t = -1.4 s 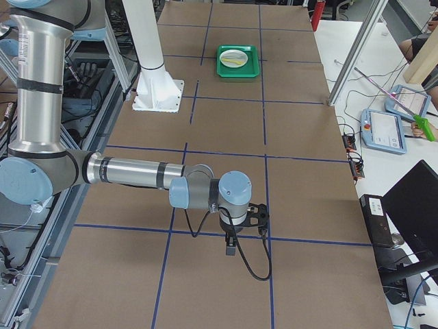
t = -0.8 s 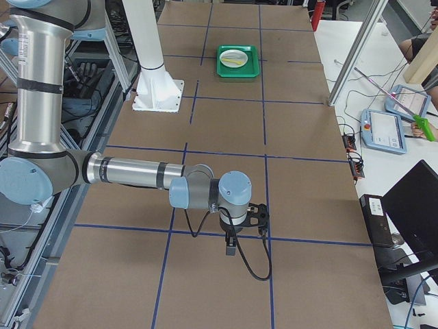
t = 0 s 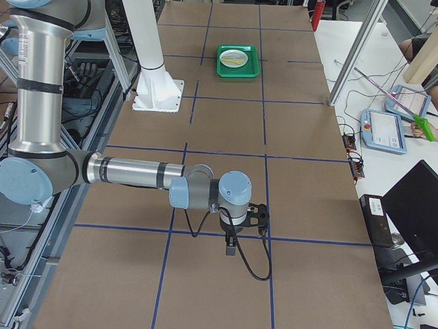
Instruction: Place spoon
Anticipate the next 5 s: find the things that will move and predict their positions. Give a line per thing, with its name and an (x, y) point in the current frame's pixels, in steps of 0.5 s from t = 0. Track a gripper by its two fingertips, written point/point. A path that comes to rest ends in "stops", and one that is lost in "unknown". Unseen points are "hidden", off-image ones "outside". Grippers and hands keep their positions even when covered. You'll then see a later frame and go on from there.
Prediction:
robot's left gripper: outside/(247, 3) (243, 16)/(242, 21) (238, 36)/(239, 42) (236, 51)/(237, 58) (234, 59)/(234, 65) (233, 61)/(234, 66) (233, 62)/(233, 67) stops

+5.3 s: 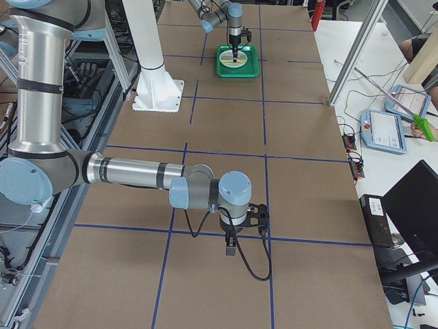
yellow plastic spoon: (233, 60) (234, 51) (235, 51) (235, 57) (236, 63) (235, 67) (235, 71) stops
robot's left gripper: (233, 64)/(233, 65) (234, 54)/(234, 56) (236, 51)/(236, 52) (238, 59)/(238, 60) (236, 67)/(236, 69) (235, 73)/(235, 74) (235, 72)/(235, 75) (237, 62)/(237, 67) (249, 41)/(249, 48) (259, 21)/(256, 28) outside/(252, 3)

